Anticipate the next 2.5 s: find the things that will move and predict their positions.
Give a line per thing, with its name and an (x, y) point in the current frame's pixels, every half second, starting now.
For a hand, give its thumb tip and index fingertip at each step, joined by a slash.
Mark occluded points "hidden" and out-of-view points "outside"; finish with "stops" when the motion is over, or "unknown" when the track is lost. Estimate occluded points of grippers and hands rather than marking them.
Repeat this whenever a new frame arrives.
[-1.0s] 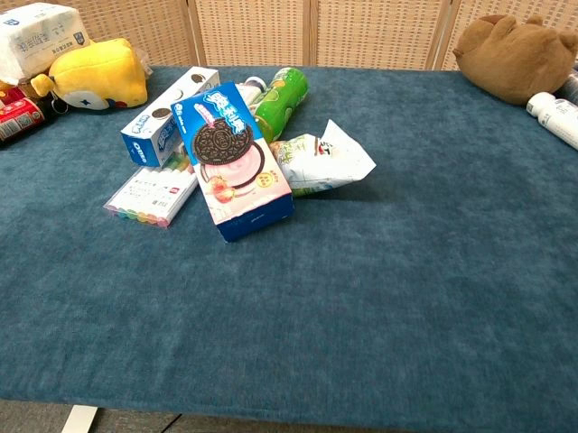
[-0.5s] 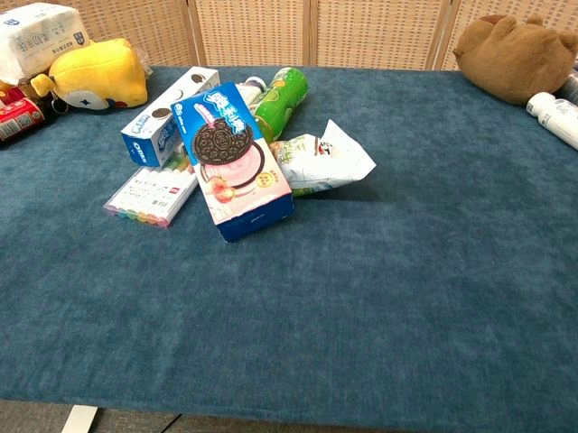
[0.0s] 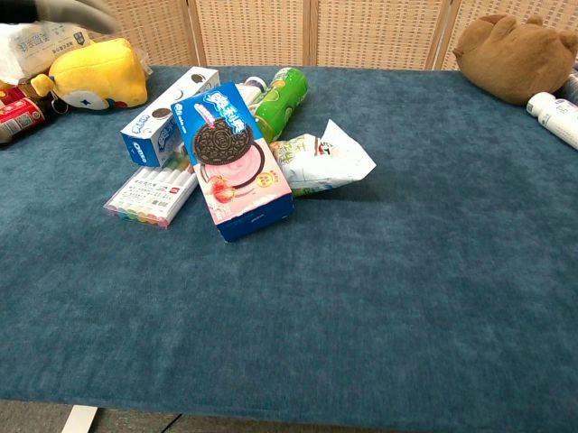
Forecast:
pink and blue Oreo box: (233, 161) (233, 161) (233, 161) (234, 161) (233, 164) (238, 91)
five-fingered robot hand: (0, 72)/(117, 29) (141, 153)/(256, 103) (163, 176)/(274, 140) (177, 187)/(285, 150) (198, 192)/(281, 161) (204, 124)/(297, 79)

